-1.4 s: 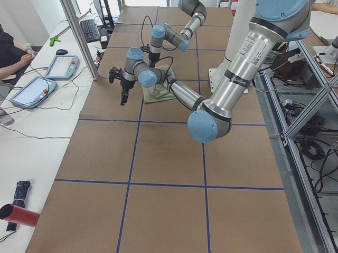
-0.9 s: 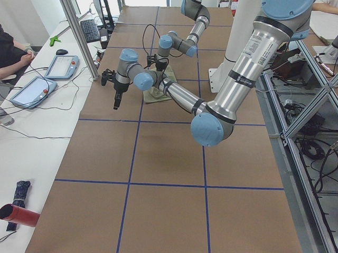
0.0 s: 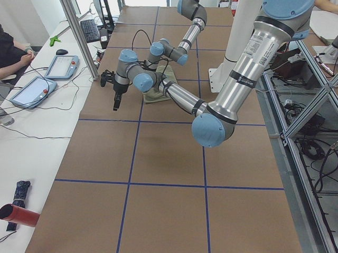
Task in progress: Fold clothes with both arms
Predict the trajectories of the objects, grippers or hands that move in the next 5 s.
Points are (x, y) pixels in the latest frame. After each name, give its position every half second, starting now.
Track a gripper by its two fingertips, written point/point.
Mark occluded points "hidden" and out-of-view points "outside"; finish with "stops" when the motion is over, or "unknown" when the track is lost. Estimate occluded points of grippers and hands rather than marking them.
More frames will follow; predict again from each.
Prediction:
robot's left gripper: (115, 110)/(117, 100) (115, 111)/(117, 100) (115, 114)/(118, 103) (101, 127)/(111, 116) (93, 154)/(107, 141) (101, 164)/(115, 149) (111, 182)/(125, 166) (119, 190)/(130, 172) (136, 184)/(144, 166) (142, 191)/(149, 173) (142, 192)/(149, 173)
robot's right gripper: (146, 89)/(145, 81) (140, 89)/(139, 81) (137, 77)/(136, 69) (140, 46)/(139, 39) (147, 19)/(144, 12) (153, 10)/(150, 5) (157, 10)/(155, 5) (164, 10)/(163, 5) (167, 8)/(167, 4) (168, 7)/(168, 4) (170, 6)/(170, 2)

